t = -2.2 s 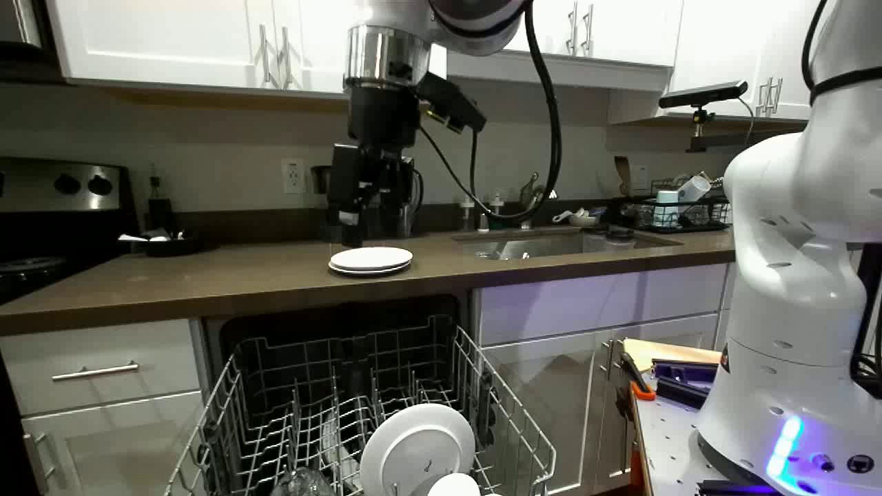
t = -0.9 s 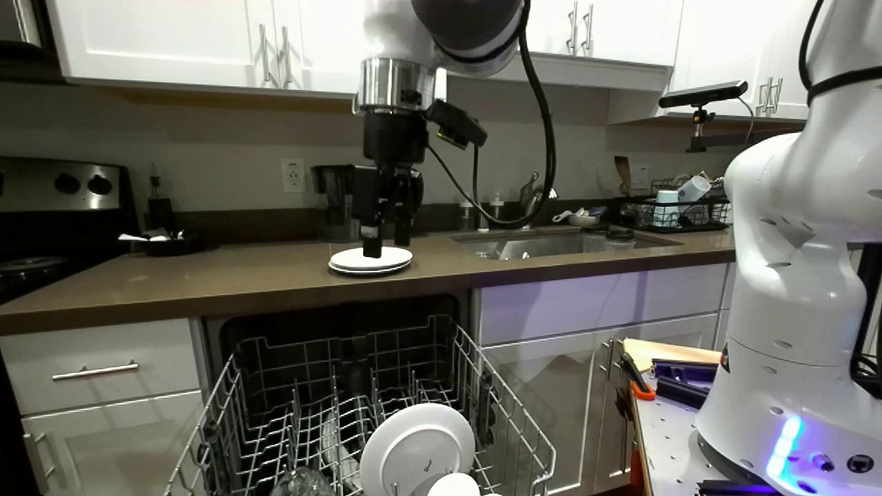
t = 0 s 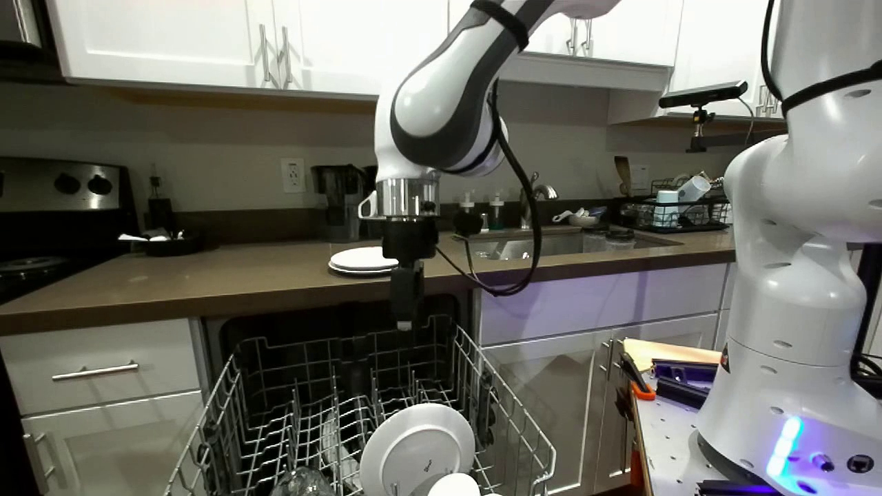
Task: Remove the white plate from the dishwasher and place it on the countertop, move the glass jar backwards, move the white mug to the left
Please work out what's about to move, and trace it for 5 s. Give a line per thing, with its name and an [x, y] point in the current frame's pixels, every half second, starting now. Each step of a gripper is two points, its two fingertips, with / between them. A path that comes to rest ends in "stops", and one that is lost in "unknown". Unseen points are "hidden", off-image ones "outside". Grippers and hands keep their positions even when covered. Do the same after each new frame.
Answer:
white plate: [418, 456] [418, 456] [418, 456] [418, 456] [418, 456] [418, 456] [418, 456] [420, 447] [422, 438] [422, 420] [415, 395]
gripper: [415, 331]/[407, 348] [422, 358]/[418, 378] [420, 392]/[439, 406] [436, 393]/[455, 398] [427, 411]/[438, 414] [415, 415]/[420, 417] [410, 423]/[419, 428] [411, 429]/[413, 430] [413, 417]/[414, 417] [416, 379]/[417, 379] [412, 353]/[413, 353]

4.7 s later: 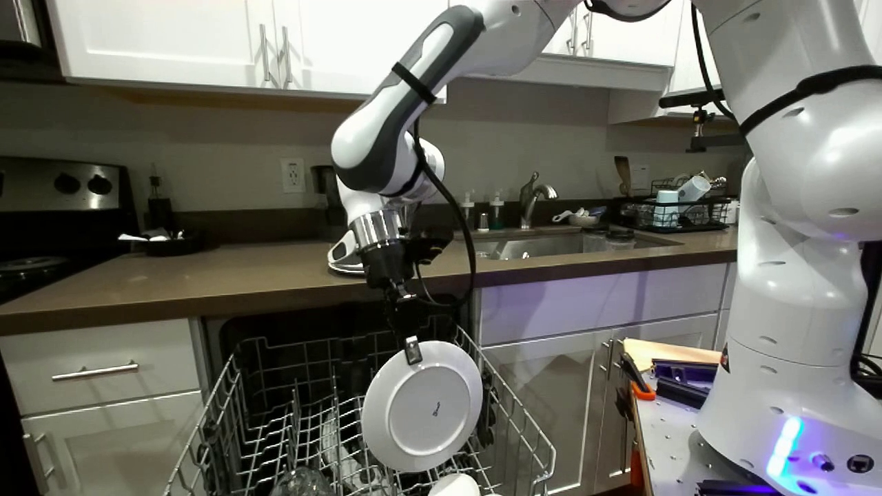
white plate: [422, 406] [409, 386] [407, 435] [413, 444] [413, 444] [413, 444] [413, 444] [410, 442] [403, 436] [400, 413] [393, 390]
gripper: [415, 364]/[416, 364] [408, 348]/[409, 349] [397, 326]/[397, 327] [406, 350]/[409, 354] [420, 387]/[426, 396] [409, 407]/[419, 429] [412, 419]/[421, 436] [414, 430]/[416, 434] [406, 418]/[407, 421] [403, 392]/[404, 395] [397, 368]/[399, 371]

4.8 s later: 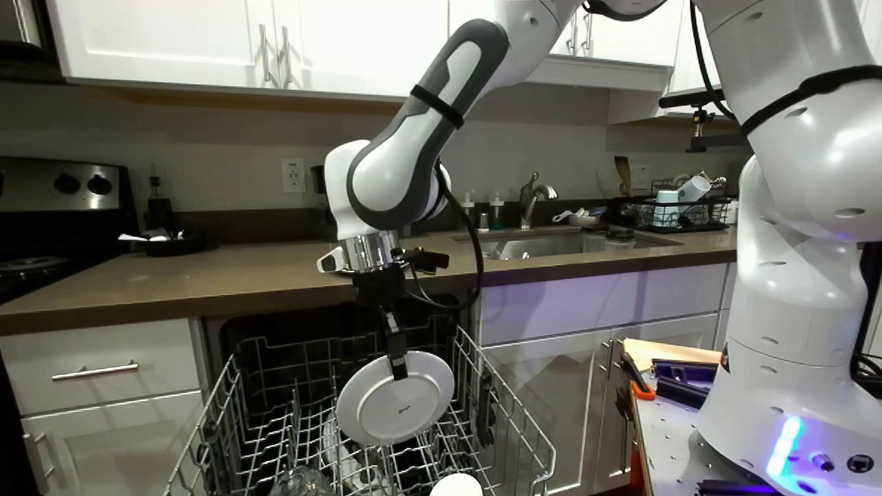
white plate: [394, 398] [390, 379] [395, 354] [399, 328] [398, 305] [393, 289] [386, 299] [397, 286] [408, 256] [403, 246] [397, 237]
gripper: [400, 376]/[402, 379] [394, 361]/[396, 364] [389, 349]/[390, 354] [399, 322]/[399, 327] [396, 301]/[396, 307] [394, 283]/[394, 288] [383, 295]/[384, 300] [395, 285]/[395, 291] [407, 253]/[407, 258] [406, 231]/[406, 236] [394, 239]/[394, 244]

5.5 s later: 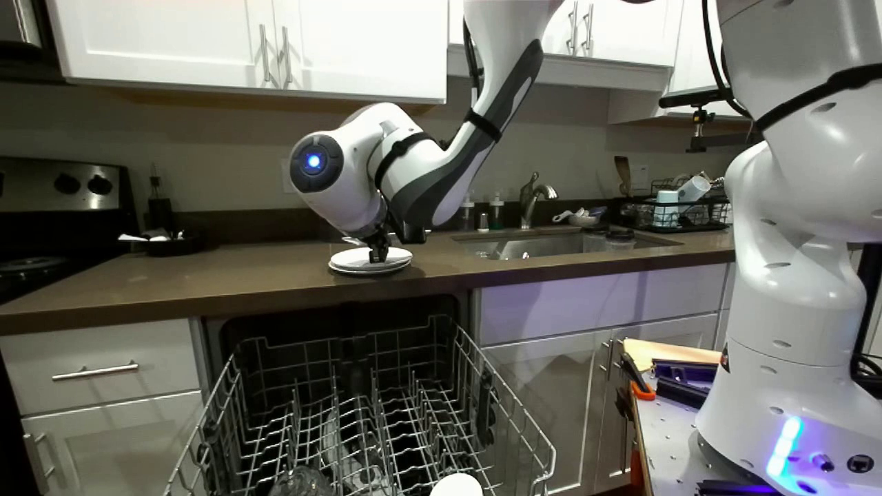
white plate: [390, 237] [378, 242] [375, 246] [371, 249] [368, 253] stops
gripper: [385, 238]/[385, 243] [377, 242]/[377, 247] [372, 247]/[372, 251] [368, 245]/[369, 258] [365, 237]/[366, 264] [363, 238]/[365, 266] [374, 244]/[375, 271] [368, 241]/[367, 274] [353, 267]/[354, 312] [337, 302]/[336, 350] [341, 327]/[337, 373]

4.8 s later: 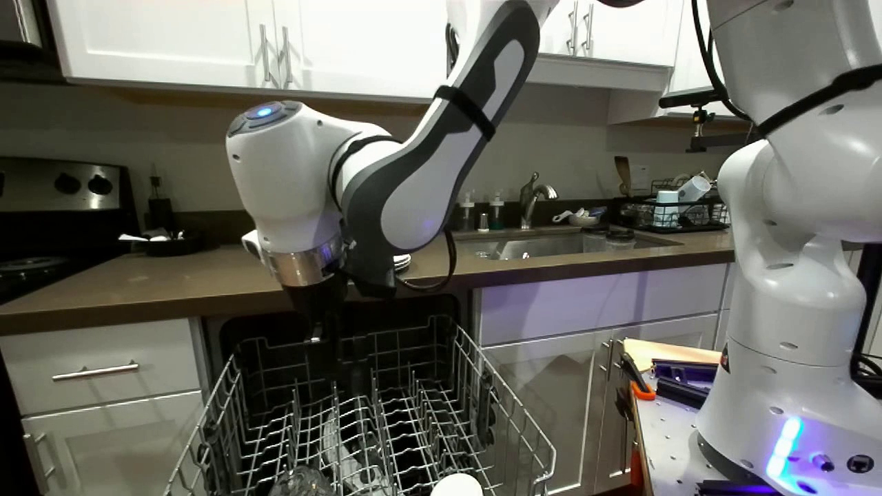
gripper: [337, 329]/[333, 375] [332, 332]/[326, 378] [298, 383]/[281, 431] [282, 424]/[262, 471] [293, 449]/[278, 493] [294, 464]/outside [300, 477]/outside [311, 486]/outside [311, 486]/outside [307, 479]/outside [302, 460]/outside

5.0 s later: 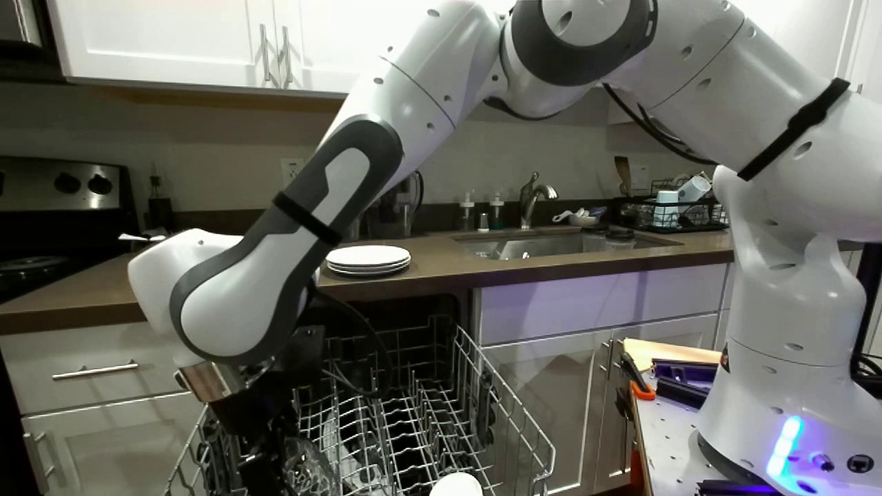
glass jar: [306, 478] [308, 456] [299, 419] [316, 393] [318, 379] [323, 372] [325, 372] [332, 375] [337, 381] [338, 387] [336, 390]
gripper: [302, 460]/outside [303, 429]/[294, 475] [300, 390]/[284, 432] [321, 367]/[303, 401] [325, 355]/[304, 386] [331, 349]/[309, 377] [335, 349]/[312, 375] [342, 355]/[318, 379] [346, 360]/[322, 384] [347, 367]/[323, 391] [344, 372]/[319, 395]

